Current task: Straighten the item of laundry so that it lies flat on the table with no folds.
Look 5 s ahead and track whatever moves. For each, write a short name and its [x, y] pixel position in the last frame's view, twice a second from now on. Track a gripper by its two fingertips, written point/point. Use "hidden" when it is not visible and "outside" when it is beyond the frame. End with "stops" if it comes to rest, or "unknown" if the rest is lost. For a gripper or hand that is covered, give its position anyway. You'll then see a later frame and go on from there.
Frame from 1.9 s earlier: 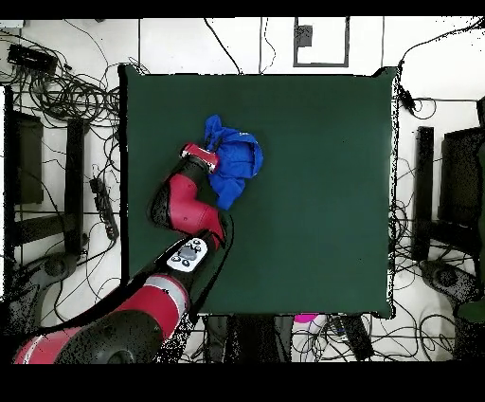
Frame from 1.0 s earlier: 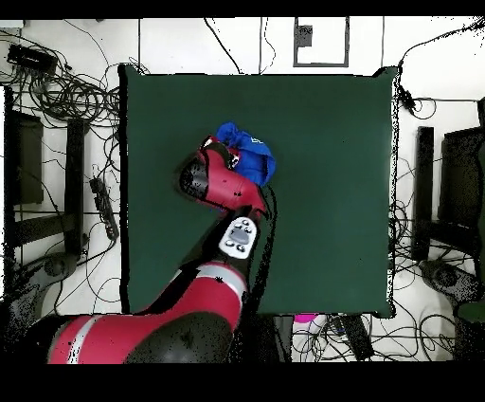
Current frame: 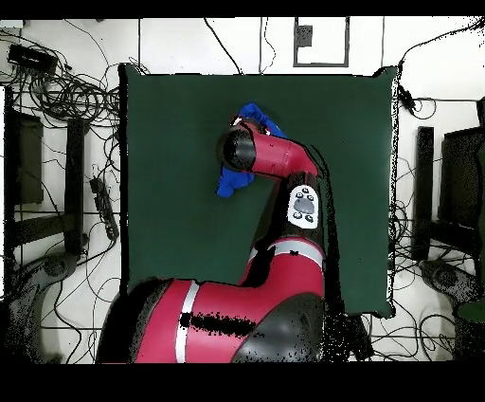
gripper: [255, 121]/[257, 121] [252, 116]/[265, 121] [249, 117]/[262, 121] [240, 112]/[255, 114] [238, 119]/[253, 123] [234, 162]/[248, 167] [231, 179]/[243, 185] [229, 167]/[242, 174] [228, 168]/[237, 173] [229, 169]/[229, 169] [230, 175]/[230, 175]

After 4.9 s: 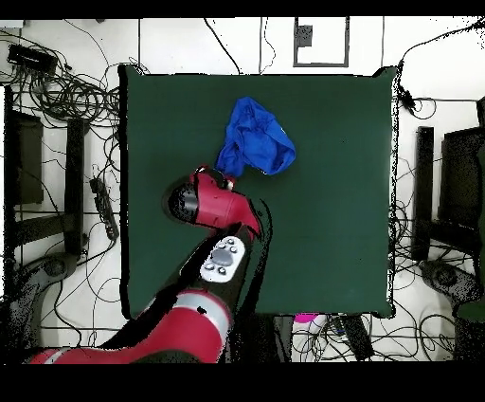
blue shirt with white print: [254, 143] [251, 158] [246, 166] [244, 167] [232, 176] [245, 175] [254, 180] [238, 186] [212, 209] [176, 239] [159, 252]
gripper: [227, 171]/[228, 171] [236, 187]/[236, 187] [238, 183]/[238, 183] [228, 185]/[229, 185] [227, 191]/[227, 191] [249, 186]/[249, 186] [263, 194]/[263, 194] [239, 207]/[240, 207] [219, 229]/[219, 230] [173, 259]/[174, 260] [144, 274]/[145, 274]

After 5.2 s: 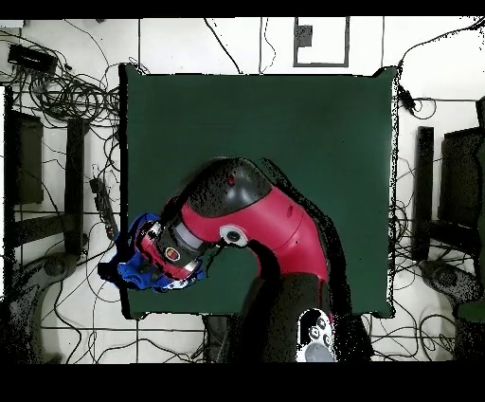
blue shirt with white print: [158, 255] [208, 203] [249, 150] [289, 130] [297, 120] [280, 123] [273, 127] [242, 169] [208, 193] [167, 231] [141, 257]
gripper: [144, 273]/[145, 274] [212, 210]/[213, 211] [255, 163]/[255, 164] [303, 138]/[304, 139] [314, 131]/[315, 131] [286, 132]/[287, 133] [260, 165]/[261, 165] [196, 208]/[196, 209] [158, 225]/[158, 225] [131, 262]/[132, 262] [104, 297]/[104, 297]

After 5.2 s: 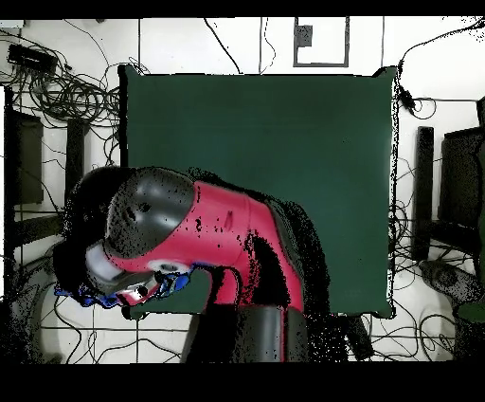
blue shirt with white print: [130, 267] [238, 209] [263, 196] [285, 183] [342, 149] [355, 137] [336, 142] [308, 149] [265, 162] [233, 174] [224, 176]
gripper: [121, 287]/[121, 288] [228, 230]/[229, 231] [276, 206]/[276, 206] [327, 175]/[328, 176] [395, 130]/[396, 131] [404, 121]/[404, 121] [340, 135]/[341, 136] [277, 155]/[278, 155] [231, 174]/[231, 174] [193, 191]/[194, 191] [201, 192]/[203, 196]

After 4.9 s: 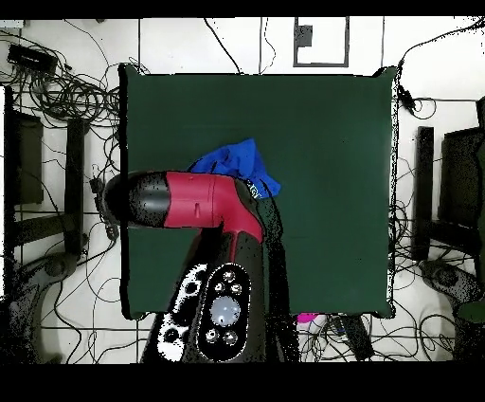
blue shirt with white print: [227, 175] [216, 180] stops
gripper: [197, 194]/[197, 195] [205, 188]/[213, 202] [205, 193]/[213, 209] [237, 161]/[244, 179] [246, 119]/[254, 136] [231, 110]/[239, 126] [219, 130]/[227, 145] [225, 161]/[231, 175] [228, 145]/[233, 159] [219, 150]/[223, 165] [216, 154]/[220, 169]

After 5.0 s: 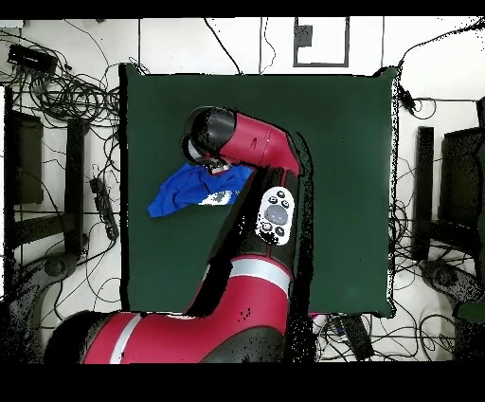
blue shirt with white print: [216, 180] [216, 180] [216, 180] [216, 180] [216, 180] [216, 180] [217, 180] [242, 174] [280, 144] [289, 127] [289, 127]
gripper: [216, 154]/[220, 169] [210, 159]/[214, 174] [207, 170]/[211, 184] [220, 179]/[224, 194] [223, 180]/[227, 194] [225, 183]/[225, 183] [226, 179]/[226, 179] [281, 161]/[281, 161] [322, 105]/[322, 105] [327, 76]/[327, 76] [305, 90]/[306, 92]

